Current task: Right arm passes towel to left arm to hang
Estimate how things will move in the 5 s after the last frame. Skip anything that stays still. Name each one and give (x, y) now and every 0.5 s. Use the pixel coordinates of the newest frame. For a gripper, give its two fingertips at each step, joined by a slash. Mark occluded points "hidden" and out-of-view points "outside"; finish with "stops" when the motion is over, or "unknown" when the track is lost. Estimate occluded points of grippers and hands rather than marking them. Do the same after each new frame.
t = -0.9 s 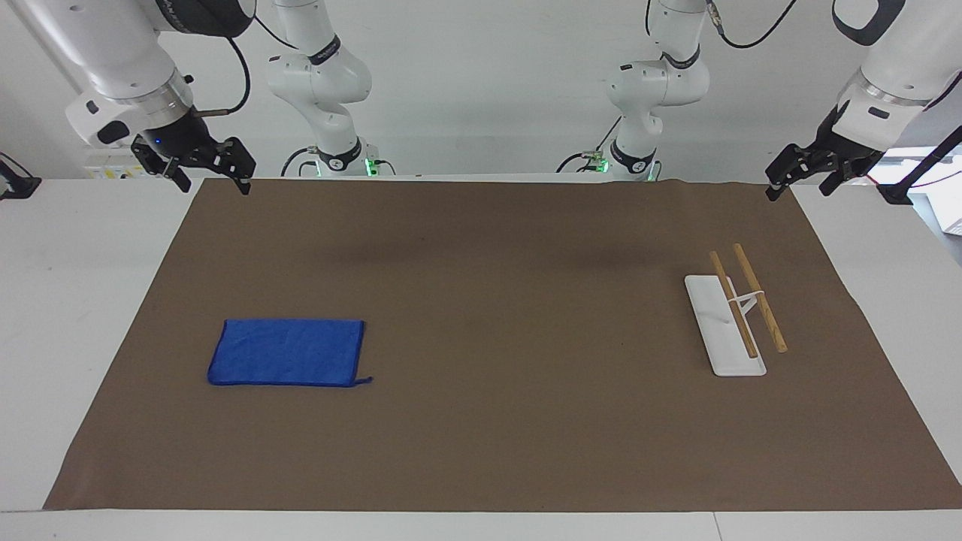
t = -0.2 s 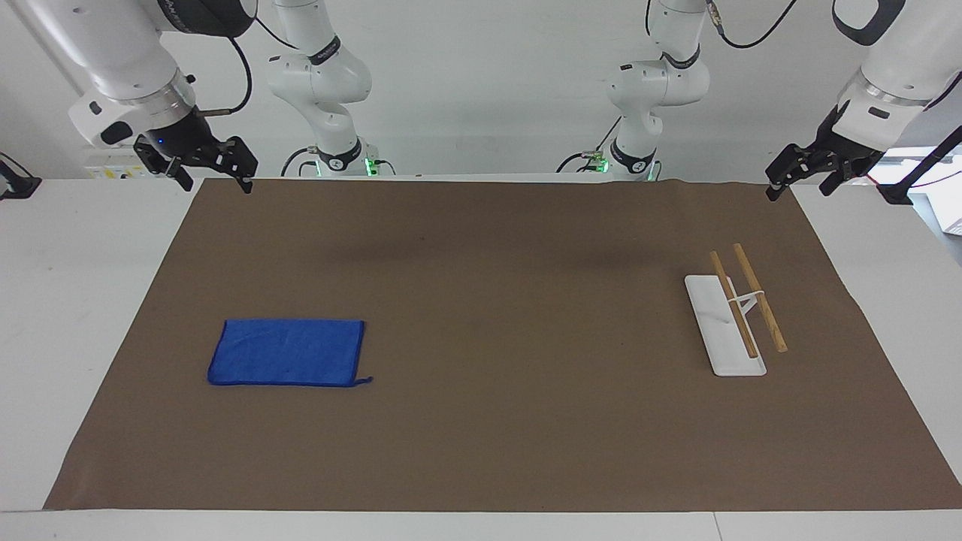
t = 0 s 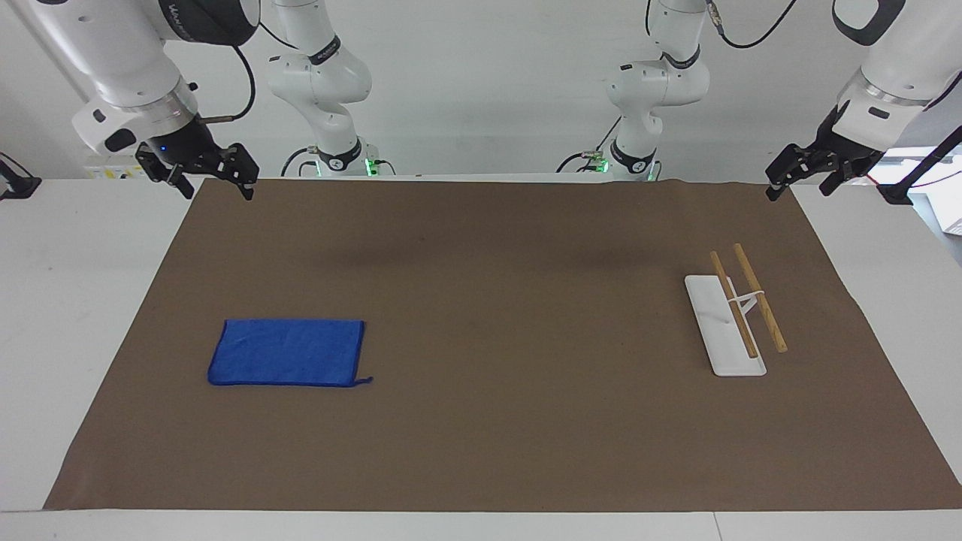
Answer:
blue towel: (289, 352) (289, 352) (289, 352) (289, 352) (286, 352) (288, 350) (327, 336) (470, 306) (545, 289) (557, 281) (564, 277)
robot's left gripper: (775, 196)/(824, 191) (775, 196)/(824, 191) (775, 196)/(824, 191) (775, 196)/(824, 191) (775, 196)/(824, 191) (775, 196)/(824, 191) (774, 195)/(823, 190) (733, 220)/(768, 201) (639, 259)/(653, 231) (607, 285)/(610, 252) (601, 274)/(602, 270)
robot's right gripper: (193, 193)/(248, 194) (219, 279)/(270, 278) (255, 320)/(298, 319) (262, 328)/(301, 326) (268, 336)/(301, 334) (284, 334)/(287, 334) (310, 309)/(314, 309) (472, 276)/(475, 277) (557, 256)/(559, 258) (567, 249)/(569, 250) (569, 249)/(571, 251)

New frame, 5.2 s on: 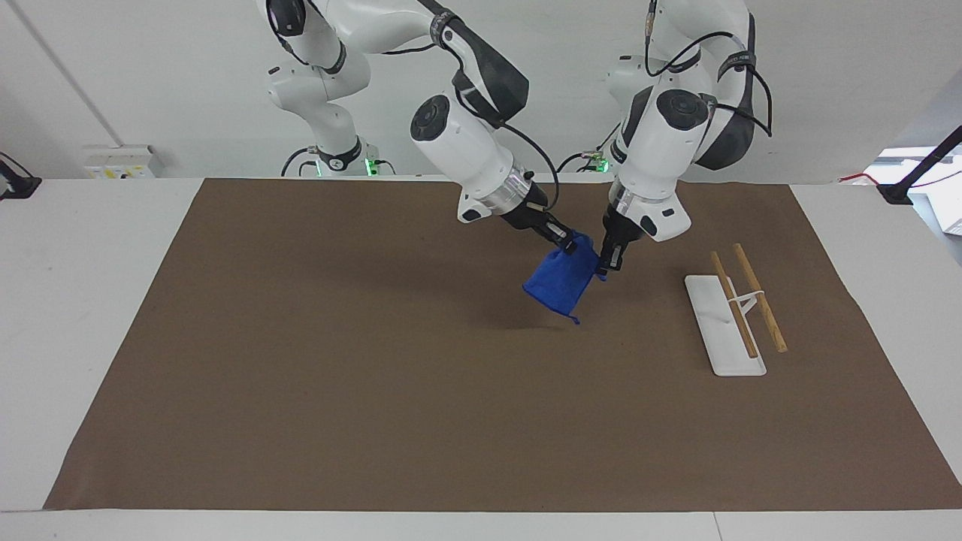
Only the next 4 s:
blue towel: (564, 277) (564, 279) (598, 292) (696, 298) (750, 302) (747, 302) (738, 305) stops
robot's left gripper: (602, 272)/(602, 272) (603, 273)/(603, 272) (624, 269)/(624, 268) (747, 265)/(747, 265) (810, 282)/(810, 281) (815, 281)/(815, 279) (818, 285)/(822, 268) (809, 221)/(838, 201) (796, 203)/(845, 197)
robot's right gripper: (569, 249)/(571, 251) (566, 248)/(573, 252) (489, 280)/(530, 286) (284, 283)/(336, 286) (180, 172)/(239, 174) stops

